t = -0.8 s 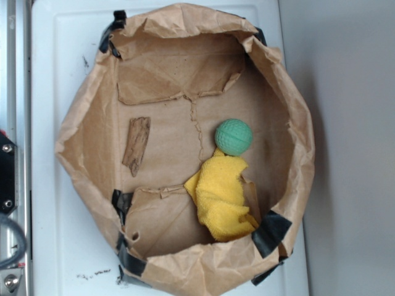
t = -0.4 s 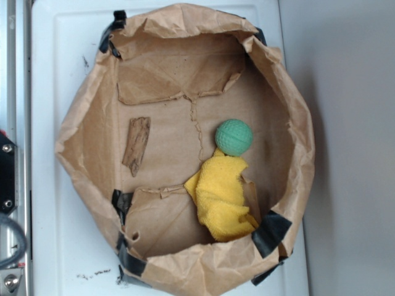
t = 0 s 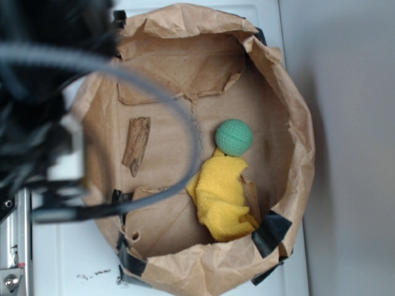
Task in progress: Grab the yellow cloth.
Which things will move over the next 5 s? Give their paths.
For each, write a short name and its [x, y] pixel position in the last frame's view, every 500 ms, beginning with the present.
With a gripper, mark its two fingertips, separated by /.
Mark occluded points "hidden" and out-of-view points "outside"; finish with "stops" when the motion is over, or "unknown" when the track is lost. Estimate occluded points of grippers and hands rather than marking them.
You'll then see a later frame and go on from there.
black robot gripper: [77, 111]/[71, 170] [228, 104]/[210, 160] [239, 117]/[185, 188] [203, 132]/[154, 191] [203, 137]/[160, 191] [197, 157]/[153, 205] [184, 170]/[142, 213] [184, 152]/[138, 202] [250, 121]/[221, 168] [268, 123]/[238, 166] [253, 143]/[212, 184]

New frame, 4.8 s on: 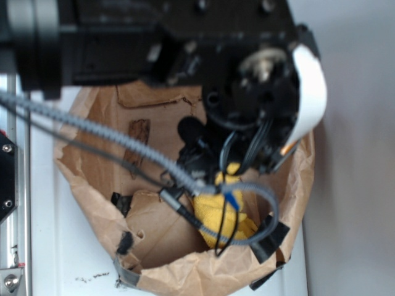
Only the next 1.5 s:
yellow cloth: [220, 202] [223, 204] [226, 206] [229, 208]
black robot gripper: [254, 139]/[213, 180] [250, 150]/[212, 191] [247, 162]/[210, 202] [243, 173]/[209, 212]

